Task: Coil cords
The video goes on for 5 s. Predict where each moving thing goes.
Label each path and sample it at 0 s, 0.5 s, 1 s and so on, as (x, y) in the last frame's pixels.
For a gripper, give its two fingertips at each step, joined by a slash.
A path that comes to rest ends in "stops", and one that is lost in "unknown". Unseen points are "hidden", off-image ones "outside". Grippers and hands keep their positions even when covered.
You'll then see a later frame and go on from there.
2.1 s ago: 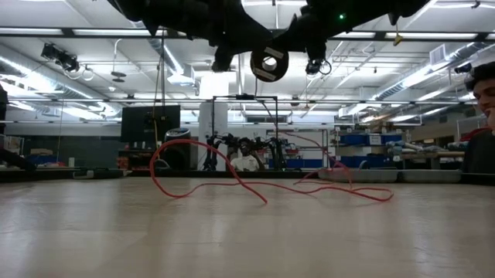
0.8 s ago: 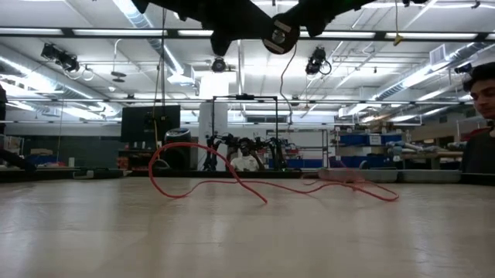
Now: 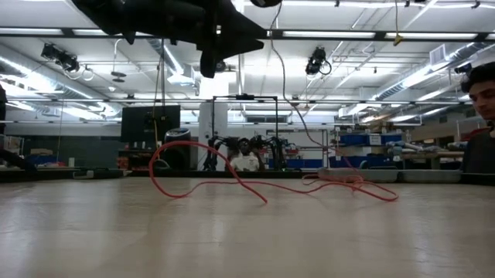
black wire spool: (265, 2) (260, 1) (257, 2) (266, 5) (268, 24) (266, 34) (260, 27) (254, 21) (250, 12) (253, 7) (258, 2)
robot's left gripper: (263, 45)/(266, 34) (264, 46)/(267, 36) (268, 53)/(269, 50) (251, 61)/(251, 61) (233, 40)/(233, 40) (254, 24)/(254, 24) (265, 27)/(265, 27) (263, 23)/(263, 23) (267, 17)/(267, 17) (263, 34)/(265, 31) (268, 30)/(270, 25)
robot's right gripper: outside outside outside outside (267, 8)/(267, 8) (262, 27)/(262, 27) (253, 17)/(253, 17) (252, 4)/(252, 4) outside outside outside

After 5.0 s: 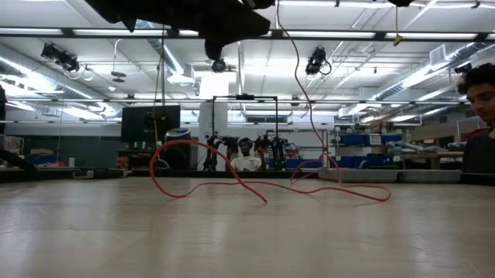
black wire spool: (258, 2) (258, 1) (258, 1) (258, 1) (263, 1) (271, 12) (279, 34) (265, 42) (258, 35) (256, 25) (256, 16)
red cord: (277, 164) (277, 164) (277, 164) (277, 164) (274, 165) (272, 166) (268, 166) (261, 164) (258, 163) (258, 155) (259, 149)
robot's left gripper: (268, 30)/(270, 25) (287, 45)/(290, 39) (294, 34)/(297, 28) (297, 32)/(297, 32) (288, 48)/(288, 48) (262, 58)/(262, 58) (259, 47)/(259, 47) (265, 31)/(265, 31) (266, 24)/(267, 24) (267, 23)/(270, 17) (272, 37)/(274, 32)
robot's right gripper: outside outside outside outside outside outside (276, 22)/(276, 22) (259, 37)/(259, 37) (257, 19)/(257, 19) (257, 12)/(257, 12) (258, 6)/(258, 6)

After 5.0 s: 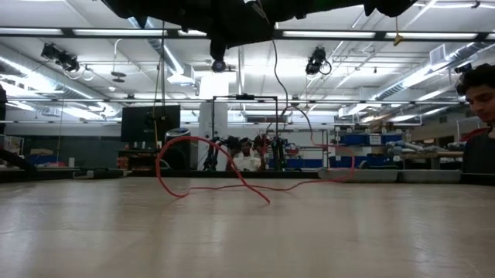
black wire spool: (256, 16) (258, 12) (259, 9) (260, 6) (261, 4) (261, 3) (266, 6) (271, 7) hidden hidden hidden
red cord: (259, 149) (259, 147) (260, 145) (263, 143) (264, 142) (265, 140) (265, 142) (266, 146) (271, 141) (275, 137) (274, 138)
robot's left gripper: (272, 37)/(274, 32) (272, 45)/(275, 41) (272, 44)/(275, 40) (274, 34)/(277, 29) (278, 28)/(282, 23) (282, 20)/(286, 16) (278, 22)/(282, 18) (271, 22)/(273, 18) (275, 20)/(276, 14) (297, 45)/(300, 39) (307, 60)/(314, 49)
robot's right gripper: (258, 6)/(258, 6) outside outside outside outside outside outside outside outside outside outside

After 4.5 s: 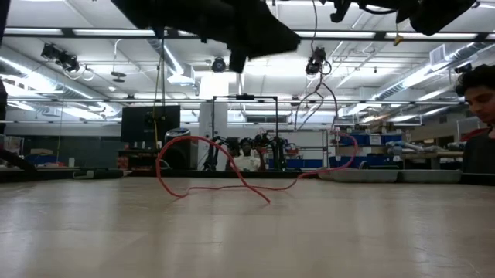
black wire spool: hidden hidden hidden hidden hidden hidden (291, 13) (295, 39) (291, 53) (271, 43) (259, 30)
red cord: (275, 137) (274, 138) (274, 139) (273, 139) (271, 139) (262, 145) (250, 141) (246, 134) (246, 131) (249, 132) (250, 134)
robot's left gripper: (297, 45)/(300, 39) (307, 60)/(314, 49) (312, 51)/(313, 49) (310, 57)/(315, 48) (310, 53)/(310, 52) (289, 75)/(289, 75) (251, 54)/(251, 54) (248, 49)/(248, 49) (252, 29)/(252, 29) (263, 18)/(263, 18) (270, 36)/(270, 36)
robot's right gripper: outside outside outside outside outside outside (293, 0)/(293, 0) (292, 30)/(292, 30) (296, 53)/(296, 53) (273, 48)/(273, 48) (259, 8)/(259, 8)

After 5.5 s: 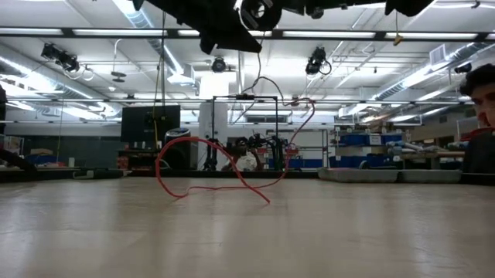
black wire spool: (261, 12) (281, 19) (295, 17) (297, 18) (294, 18) (283, 20) (269, 21) (274, 3) (276, 1) (278, 1) (274, 28)
red cord: (248, 137) (252, 145) (290, 162) (300, 166) (301, 166) (297, 163) (292, 161) (292, 156) (292, 153) (290, 153) (276, 154)
robot's left gripper: (260, 52)/(260, 52) (260, 53)/(262, 52) (270, 22)/(272, 14) (277, 21)/(280, 12) (279, 20)/(280, 17) (273, 30)/(273, 30) (260, 20)/(260, 20) outside outside outside (268, 24)/(268, 24)
robot's right gripper: outside (280, 8)/(280, 8) (295, 7)/(295, 7) (297, 10)/(297, 10) (287, 4)/(287, 4) outside (314, 50)/(317, 51) (308, 61)/(310, 63) (307, 63)/(309, 64) (302, 63)/(302, 63) (260, 47)/(260, 47)

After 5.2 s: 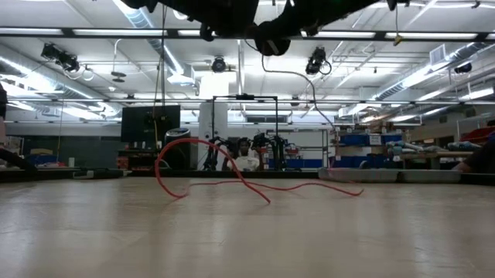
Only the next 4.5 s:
black wire spool: (272, 37) (267, 56) (278, 46) (285, 32) (288, 26) (287, 21) (286, 16) (288, 14) (290, 11) (288, 5)
red cord: (271, 154) (277, 150) (280, 156) (278, 158) (276, 159) (275, 159) (275, 159) (275, 159) (273, 160) (265, 164)
robot's left gripper: (263, 36)/(263, 36) (258, 53)/(258, 53) (265, 53)/(266, 53) (273, 26)/(273, 26) (278, 31)/(278, 31) (275, 21)/(275, 21) (277, 17)/(277, 17) (279, 13)/(279, 13) (279, 12)/(279, 12) (277, 6)/(277, 6)
robot's right gripper: (258, 36)/(258, 36) (280, 9)/(280, 9) (308, 50)/(308, 50) (295, 47)/(295, 47) (284, 59)/(286, 60) (306, 67)/(307, 65) (325, 73)/(327, 70) (321, 90)/(324, 86) (321, 88)/(321, 88) (281, 81)/(281, 81)

